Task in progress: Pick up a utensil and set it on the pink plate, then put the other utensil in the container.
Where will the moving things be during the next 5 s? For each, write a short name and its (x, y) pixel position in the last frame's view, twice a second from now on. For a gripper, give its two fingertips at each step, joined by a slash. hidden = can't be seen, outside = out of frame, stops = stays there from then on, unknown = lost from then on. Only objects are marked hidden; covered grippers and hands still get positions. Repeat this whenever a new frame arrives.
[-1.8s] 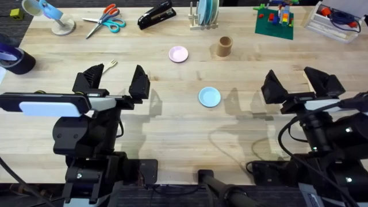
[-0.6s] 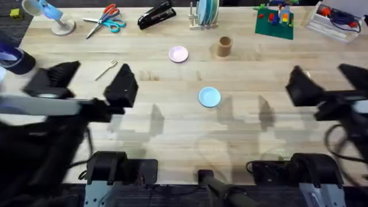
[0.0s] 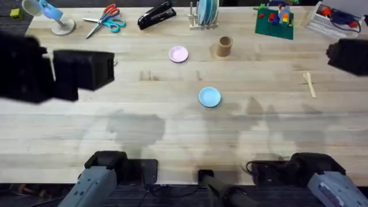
robot's left gripper: (45, 48)/(102, 58) (66, 39)/(113, 50) (83, 37)/(119, 56) (81, 32)/(113, 52) (82, 42)/(105, 56) (94, 55)/(110, 66) (101, 56)/(115, 68) (105, 55)/(119, 68) (103, 60)/(117, 72) stops
robot's right gripper: (334, 46)/outside (316, 46)/(361, 46) stops

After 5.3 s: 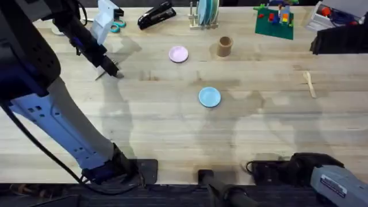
wooden fork: (106, 70) (107, 71) (122, 65) (145, 56) (168, 47) (181, 40) (182, 41) (182, 48) (182, 48) (180, 50) (179, 53)
robot's left gripper: (104, 62)/(115, 73) (107, 67)/(110, 71) (109, 69)/(109, 69) (128, 57)/(128, 57) (166, 44)/(166, 44) (186, 37)/(186, 37) (184, 38)/(184, 38) (184, 47)/(184, 47) (184, 47)/(184, 47) (181, 47)/(181, 47) (181, 52)/(181, 52)

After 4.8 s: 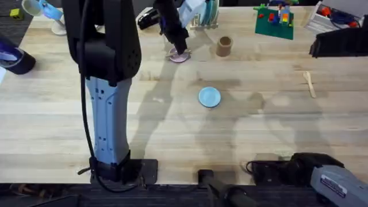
robot's left gripper: (181, 51)/(181, 51) (179, 50)/(183, 54) (178, 49)/(183, 56) (177, 42)/(184, 51) (173, 28)/(185, 44) (166, 34)/(181, 47) (155, 27)/(175, 39) (132, 38)/(161, 56) (102, 51)/(143, 71) stops
robot's right gripper: (315, 49)/(360, 49) (315, 49)/(360, 49) (315, 49)/(360, 49) (315, 49)/(360, 49) (315, 49)/(360, 49) (315, 49)/(360, 49) (315, 49)/(360, 49) (315, 49)/(360, 49) (317, 64)/(360, 63) (305, 77)/(340, 76) (298, 83)/(327, 83)

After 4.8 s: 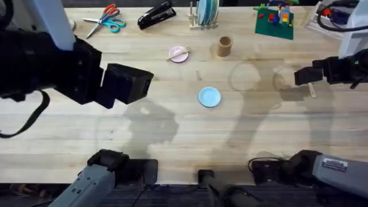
wooden spoon: (309, 84) (309, 84) (309, 84) (309, 84) (307, 84) (304, 85) (302, 87) (315, 63) (304, 48) (294, 33) (280, 20)
robot's right gripper: (299, 82)/(329, 80) (297, 83)/(324, 84) (291, 85)/(316, 86) (291, 81)/(316, 82) (299, 80)/(307, 80) (301, 81)/(306, 81) (303, 84)/(303, 84) (315, 58)/(315, 58) (299, 32)/(299, 32) (299, 17)/(299, 17) (286, 10)/(286, 10)

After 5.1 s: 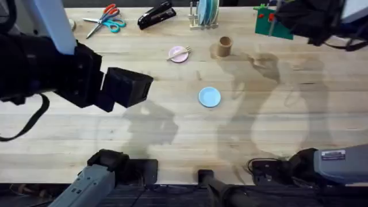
wooden spoon: (275, 18) (243, 21) (235, 25) (230, 28) (225, 32) (221, 37) (220, 42) stops
robot's right gripper: (278, 12)/(278, 12) (245, 20)/(245, 20) (236, 21)/(236, 21) (229, 16)/(229, 16) (226, 26)/(226, 26) (223, 34)/(223, 33) (222, 43)/(226, 24) (226, 34)/(230, 17) (231, 27)/(238, 20) (252, 63)/(271, 45) (289, 97)/(323, 73)

